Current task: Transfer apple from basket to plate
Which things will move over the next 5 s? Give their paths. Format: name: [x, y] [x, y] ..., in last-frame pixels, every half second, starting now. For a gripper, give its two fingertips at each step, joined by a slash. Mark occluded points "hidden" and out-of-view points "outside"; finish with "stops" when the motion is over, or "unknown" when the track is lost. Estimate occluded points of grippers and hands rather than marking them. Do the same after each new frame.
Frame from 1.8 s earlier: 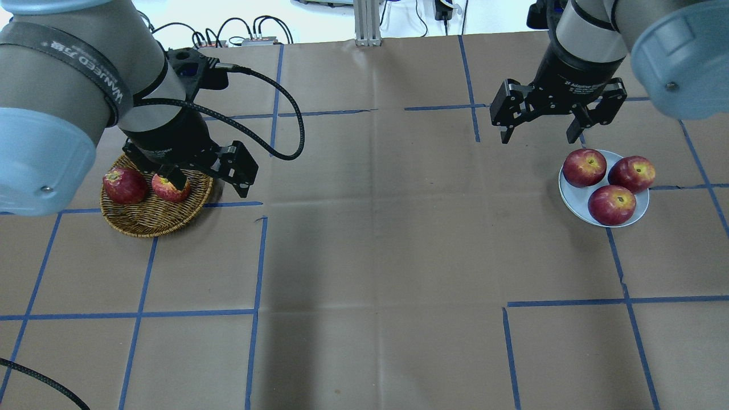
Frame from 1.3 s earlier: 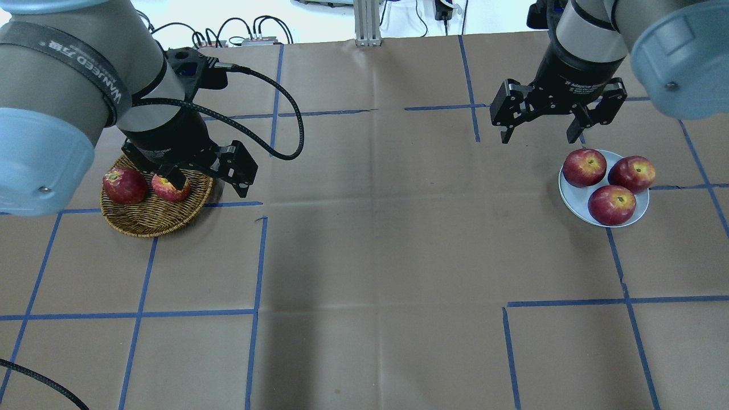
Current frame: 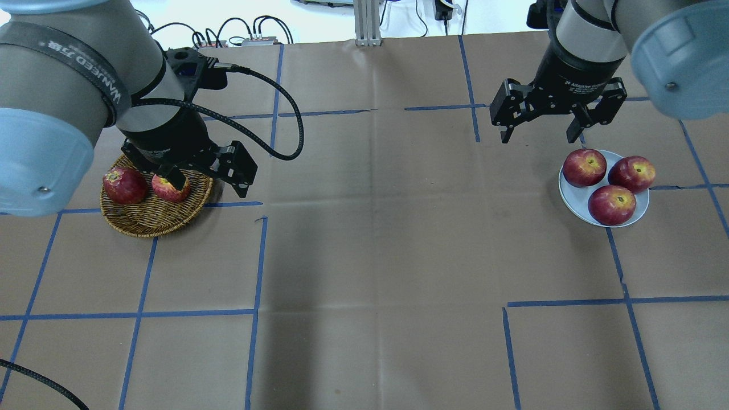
red-yellow apple: [171, 186] [171, 186] [171, 186] [171, 186] [171, 186] [171, 186] [171, 184] [171, 183] [213, 174] [274, 162] [324, 170]
robot's left gripper: [185, 185]/[242, 192] [164, 182]/[221, 188] [133, 168]/[181, 178] [129, 178]/[167, 190] [136, 176]/[169, 190] [147, 185]/[178, 197] [156, 185]/[186, 197] [167, 184]/[189, 193] [183, 159]/[203, 166] [259, 156]/[282, 158] [331, 181]/[355, 179]

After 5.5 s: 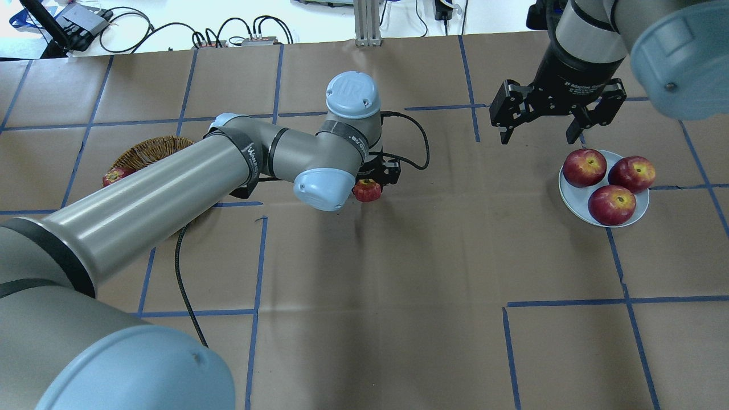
red-yellow apple: [367, 187] [370, 187] [373, 188] [374, 188] [374, 188] [374, 188] [374, 188] [374, 188] [374, 188] [375, 188] [378, 174]
robot's left gripper: [355, 191]/[377, 189] [360, 194]/[383, 193] [353, 191]/[390, 189] [333, 168]/[375, 168] [247, 145]/[296, 151] [158, 152]/[214, 160] [149, 153]/[207, 160] stops
robot's right gripper: [506, 139]/[566, 139] [506, 139]/[566, 139] [505, 139]/[566, 139] [504, 138]/[564, 138] [501, 135]/[561, 136] [449, 127]/[507, 128] [367, 127]/[418, 130] [356, 155]/[401, 157] [356, 173]/[396, 175] [359, 191]/[397, 192] [368, 177]/[391, 179]

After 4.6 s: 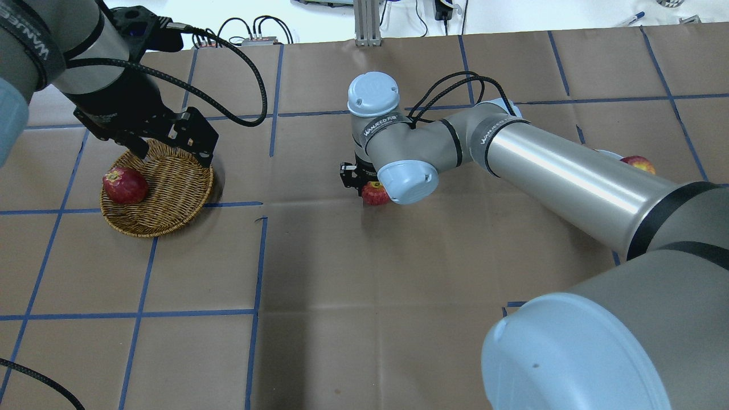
red-yellow apple: [377, 189] [388, 165] [449, 127] [587, 121] [639, 142] [643, 152] [636, 157] [630, 163] [626, 167] stops
robot's right gripper: [361, 190]/[396, 192] [370, 167]/[393, 168] [432, 132]/[459, 132] [567, 125]/[594, 123] [626, 145]/[651, 141] [620, 166]/[645, 162] [615, 168]/[639, 165] [611, 168]/[635, 165] [606, 164]/[646, 159] [603, 145]/[648, 137] [569, 130]/[621, 123]

